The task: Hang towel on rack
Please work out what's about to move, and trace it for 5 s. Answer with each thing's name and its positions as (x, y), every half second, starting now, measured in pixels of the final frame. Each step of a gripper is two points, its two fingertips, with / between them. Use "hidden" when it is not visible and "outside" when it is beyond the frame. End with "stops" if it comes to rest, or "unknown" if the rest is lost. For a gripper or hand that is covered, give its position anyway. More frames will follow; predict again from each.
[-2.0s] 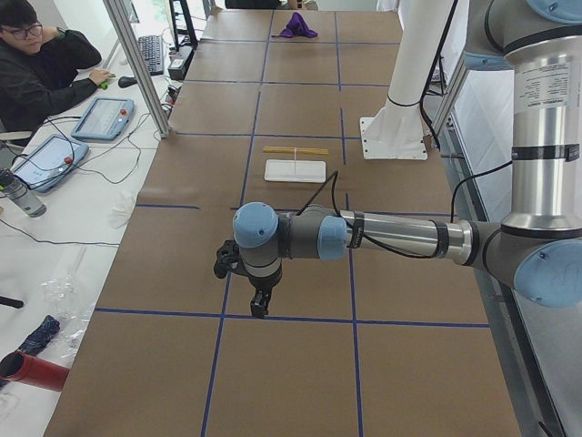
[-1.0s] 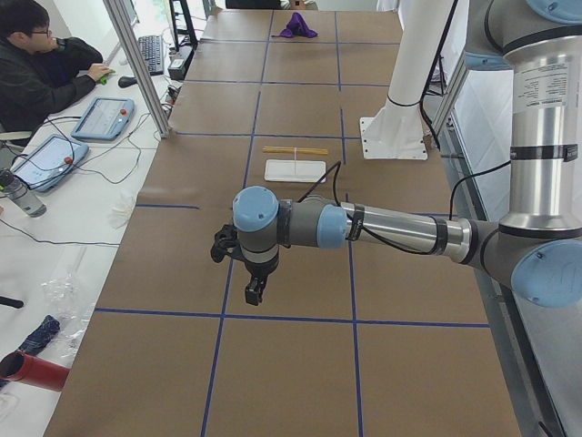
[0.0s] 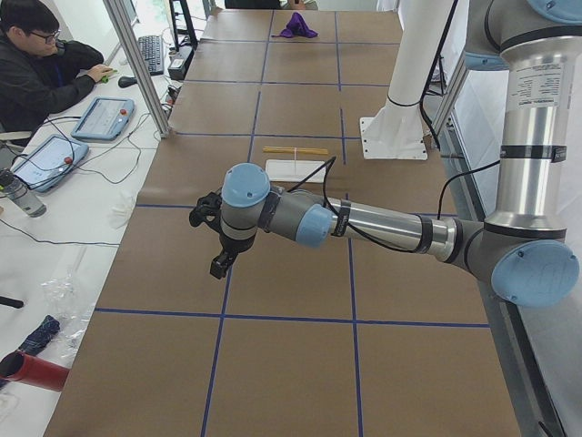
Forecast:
purple towel: (296, 28) (296, 28) (296, 28) (296, 28) (296, 28) (293, 28) (290, 28) (278, 34) (265, 39) (262, 46) (268, 53)
robot's left gripper: (222, 273)/(243, 248) (222, 274)/(243, 248) (222, 274)/(243, 248) (222, 273)/(243, 248) (222, 272)/(243, 247) (222, 272)/(243, 247) (221, 269)/(242, 245) (212, 255)/(235, 232) (205, 206)/(222, 182) (225, 151)/(230, 126) (256, 118)/(251, 95)
robot's right gripper: (297, 7)/outside (298, 10)/(294, 1) (304, 14)/(299, 6) (306, 17)/(300, 7) (303, 22)/(297, 15) (300, 23)/(298, 20) (292, 19)/(292, 19) (275, 12)/(274, 11) (263, 21)/(263, 20) (262, 35)/(262, 35) (271, 48)/(270, 48)

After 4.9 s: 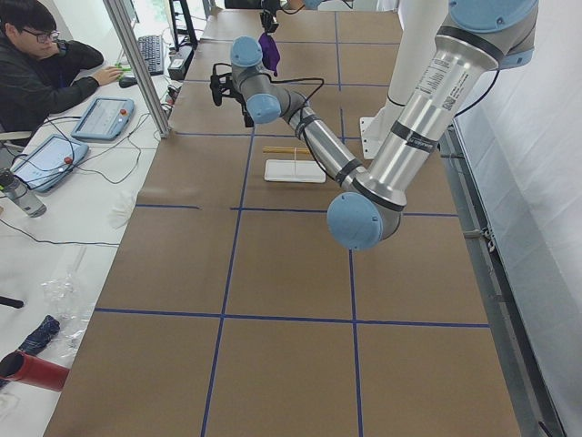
purple towel: (268, 53) hidden hidden hidden hidden (296, 80) (296, 81) (296, 81) (296, 82) (291, 107) (287, 133)
robot's left gripper: (249, 125)/(246, 101) (268, 109)/(259, 88) (278, 107)/(268, 88) (282, 110)/(272, 92) (282, 109)/(274, 94) (283, 106)/(274, 90) (282, 104)/(275, 89) (284, 103)/(277, 89) (285, 100)/(280, 91) (283, 96)/(283, 96) (284, 97)/(283, 96)
robot's right gripper: (268, 43)/(268, 43) (279, 61)/(279, 61) (289, 70)/(288, 70) (292, 71)/(291, 71) (295, 70)/(294, 70) (296, 71)/(296, 71) (297, 71)/(296, 71) (297, 72)/(297, 71) (297, 71)/(297, 71) (298, 72)/(297, 72) (304, 73)/(293, 69)

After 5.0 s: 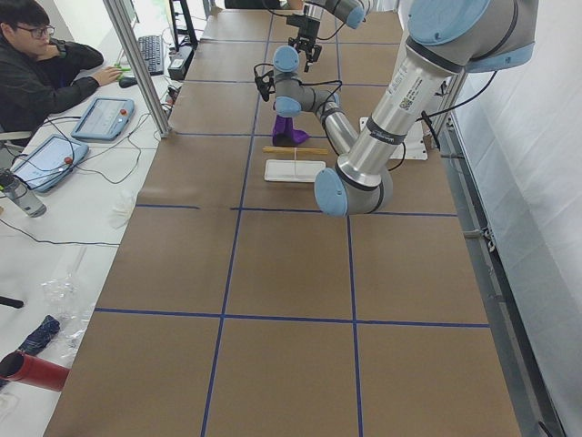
purple towel: (287, 133) (290, 136) (292, 142) (289, 151) (286, 157) stops
robot's left gripper: (284, 97)/(283, 96) (288, 106)/(287, 106) (284, 120)/(283, 120) (280, 151)/(280, 151) (281, 175)/(280, 175) (280, 180)/(280, 174) (265, 198)/(271, 176) (230, 234)/(246, 214) (223, 290)/(239, 264) (251, 317)/(264, 287) (255, 319)/(267, 288)
robot's right gripper: (304, 73)/(293, 69) (295, 70)/(282, 63) (272, 63)/(262, 55) (258, 40)/(248, 34) (260, 29)/(250, 23) (265, 24)/(256, 19) (270, 14)/(265, 8) (276, 11)/(274, 4) stops

